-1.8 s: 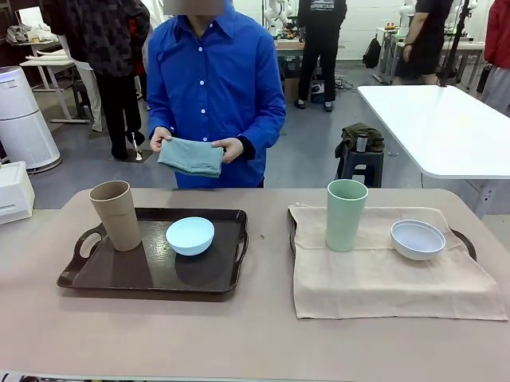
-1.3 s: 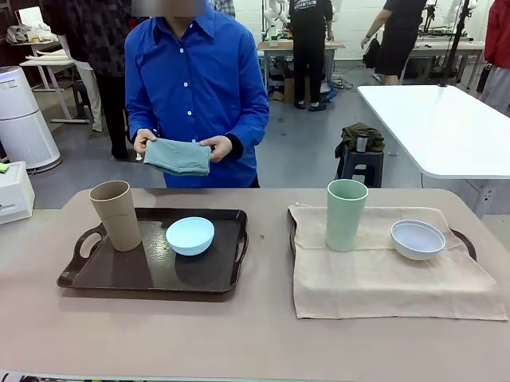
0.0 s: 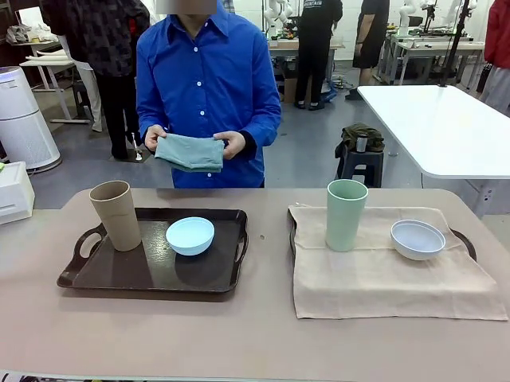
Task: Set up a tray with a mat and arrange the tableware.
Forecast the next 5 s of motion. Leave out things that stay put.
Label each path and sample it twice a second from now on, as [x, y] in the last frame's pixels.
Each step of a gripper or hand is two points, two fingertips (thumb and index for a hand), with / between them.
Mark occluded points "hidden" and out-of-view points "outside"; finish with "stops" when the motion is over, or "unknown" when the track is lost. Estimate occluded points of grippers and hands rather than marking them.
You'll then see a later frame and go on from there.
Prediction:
teal cloth mat: [190, 153] [199, 150] [207, 145] [205, 147] [204, 149] [202, 151] [202, 151] [202, 150] [202, 150] [201, 150] [198, 151]
hand on the left: [166, 135]/[159, 143] [172, 150]/[167, 155] [183, 150]/[181, 164] [186, 139]/[185, 150] [189, 127]/[188, 137] [191, 119]/[191, 126] [192, 120]/[192, 128] [192, 121]/[192, 130] [192, 122]/[192, 132] [190, 121]/[191, 129] [183, 118]/[182, 125]
hand on the right: [213, 136]/[218, 147] [210, 124]/[216, 135] [202, 111]/[207, 119] [200, 111]/[205, 123] [199, 112]/[203, 127] [198, 113]/[202, 130] [199, 113]/[202, 130] [199, 114]/[202, 130] [199, 114]/[202, 130] outside outside
robot's left gripper: [1, 170]/outside outside outside outside/[1, 170] outside/[3, 169] [8, 174]/[30, 146] [33, 194]/[62, 169] [39, 193]/[66, 172] [45, 191]/[71, 170] [49, 198]/[73, 178] [72, 209]/[92, 189]
robot's right gripper: outside [477, 149]/[450, 128] [365, 148]/[332, 141] [314, 177]/[277, 173] [316, 174]/[278, 169] [281, 176]/[246, 174] [239, 201]/[205, 201] [235, 206]/[202, 208] [234, 207]/[201, 208] [226, 218]/[194, 216] [225, 228]/[193, 226]

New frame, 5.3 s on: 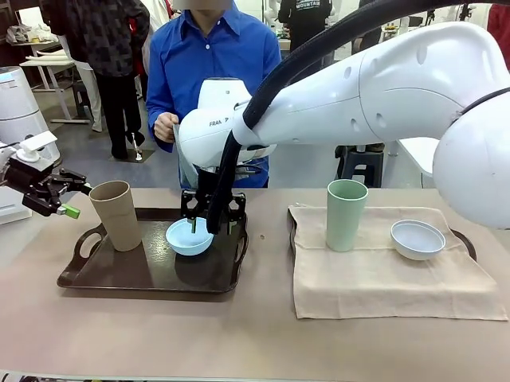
brown cup: [116, 216] [116, 216] [117, 215] [123, 213] [123, 213] [124, 213] [124, 213] [124, 213] [117, 202] [91, 167] [77, 150]
light blue bowl: [190, 236] [190, 236] [190, 236] [190, 236] [190, 236] [190, 236] [187, 236] [188, 233] [184, 220] [181, 180] [180, 175]
teal cloth mat: [195, 153] [185, 151] [176, 147] [174, 135] [185, 134] [200, 135] [194, 140] [177, 142] [185, 143] [192, 140] [185, 143]
hand on the left: [178, 119]/[175, 126] [160, 113]/[156, 123] [150, 105]/[146, 116] [175, 84]/[170, 91] [184, 95]/[181, 99] [182, 115]/[184, 120] [173, 98]/[175, 105] [175, 95]/[170, 102] [186, 98]/[178, 106] [159, 98]/[159, 106] [119, 92]/[117, 101]
hand on the right: outside outside outside outside [186, 93]/[188, 102] outside outside [185, 91]/[183, 98] outside outside [264, 103]/[262, 113]
robot's left gripper: [78, 215]/[97, 196] [91, 222]/[108, 203] [101, 224]/[118, 206] [111, 228]/[129, 210] [118, 230]/[137, 212] [130, 226]/[136, 220] [125, 227]/[136, 216] [124, 228]/[137, 215] [115, 221]/[133, 205] [90, 190]/[112, 169] [75, 177]/[99, 152]
robot's right gripper: [227, 233]/[195, 231] [228, 245]/[196, 244] [223, 247]/[191, 246] [221, 241]/[189, 241] [227, 238]/[196, 237] [211, 236]/[204, 236] [213, 238]/[204, 238] [211, 236]/[209, 236] [210, 225]/[208, 225] [211, 182]/[209, 181] [211, 181]/[209, 181]

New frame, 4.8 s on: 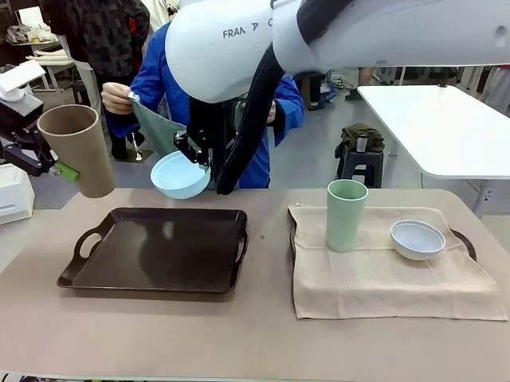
brown cup: [78, 150] [76, 150] [76, 150] [76, 150] [76, 150] [76, 150] [76, 150] [76, 150] [76, 150] [90, 170] [104, 190]
light blue bowl: [180, 175] [180, 176] [180, 176] [180, 176] [180, 176] [180, 176] [180, 176] [180, 176] [181, 178] [185, 198] [189, 218]
teal cloth mat: [190, 143] [178, 143] [166, 193] [155, 224] [151, 254] [150, 267] [152, 262] stops
hand on the left: [131, 92]/[131, 101] [100, 92]/[94, 100] [72, 180]/[67, 186] [38, 214]/[35, 223] [43, 238]/[40, 250] [87, 219]/[84, 229] [116, 204]/[104, 207] [121, 195]/[114, 199] outside outside outside
hand on the right: [261, 104]/[260, 114] [269, 102]/[266, 112] [241, 193]/[241, 200] [236, 222]/[233, 232] [239, 239]/[241, 251] [240, 220]/[246, 233] [245, 205]/[250, 208] [249, 185]/[253, 189] [272, 189]/[276, 195] outside outside
robot's left gripper: [78, 177]/[101, 152] [76, 178]/[100, 152] [77, 178]/[100, 152] [77, 177]/[100, 152] [77, 177]/[100, 152] [77, 177]/[100, 152] [77, 177]/[100, 152] [77, 177]/[100, 152] [77, 178]/[100, 153] [99, 211]/[119, 186] [107, 227]/[125, 203]
robot's right gripper: [211, 178]/[209, 178] [211, 179]/[209, 179] [211, 179]/[208, 178] [211, 179]/[208, 179] [211, 179]/[208, 179] [211, 179]/[208, 179] [211, 179]/[208, 179] [211, 179]/[208, 179] [211, 181]/[209, 181] [210, 205]/[208, 204] [215, 232]/[213, 231]

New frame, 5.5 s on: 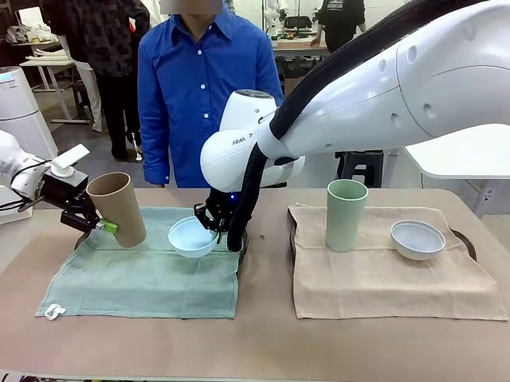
brown cup: [118, 209] [122, 214] [127, 219] stops
hand on the left: [163, 188]/[159, 193] [171, 188]/[167, 193] [179, 187]/[175, 193] [184, 187]/[180, 193] [185, 187]/[181, 193] [185, 187]/[181, 193] [186, 187]/[182, 193] [182, 187]/[177, 192] [175, 187]/[168, 190] [167, 186]/[159, 187] [154, 179]/[148, 183]
hand on the right: outside outside outside outside outside outside outside outside outside [288, 187]/[292, 193] [269, 184]/[274, 189]
robot's left gripper: [117, 230]/[133, 209] [123, 234]/[138, 214] [124, 241]/[141, 219] [121, 242]/[138, 219] [101, 244]/[116, 224] [78, 226]/[83, 212] [85, 199]/[73, 187] [96, 166]/[73, 154] stops
robot's right gripper: [216, 241]/[215, 241] [218, 243]/[217, 243] [229, 248]/[211, 247] [238, 244]/[218, 245] [246, 214]/[208, 216] [266, 207]/[226, 209] [308, 176]/[262, 178] [343, 156]/[290, 158] stops

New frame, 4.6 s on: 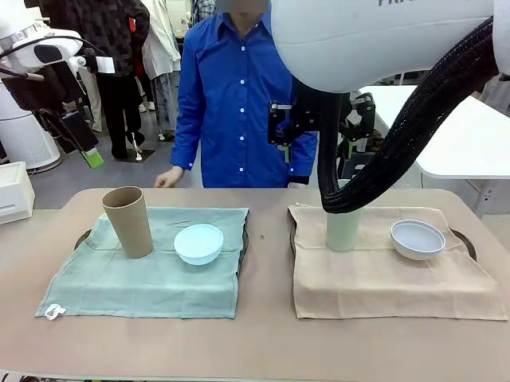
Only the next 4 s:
hand on the left: [166, 186]/[157, 187] [151, 177]/[146, 182] [164, 186]/[158, 189] [188, 188]/[182, 193] [222, 186]/[212, 191] [218, 187]/[210, 192] stops
hand on the right: [288, 187]/[292, 193] [264, 184]/[269, 188] [250, 186]/[257, 190] [239, 187]/[246, 191] [224, 185]/[236, 190] stops
robot's left gripper: [96, 165]/[74, 151] [97, 165]/[75, 152] [113, 180]/[93, 179] [94, 150]/[80, 170] [59, 144]/[49, 173] [64, 145]/[53, 174] [42, 147]/[36, 186] [30, 147]/[26, 189] [31, 150]/[27, 191]
robot's right gripper: [344, 156]/[290, 158] [344, 157]/[290, 159] [364, 192]/[319, 176] [437, 187]/[402, 153] outside/[479, 139] outside/[476, 137] outside outside outside

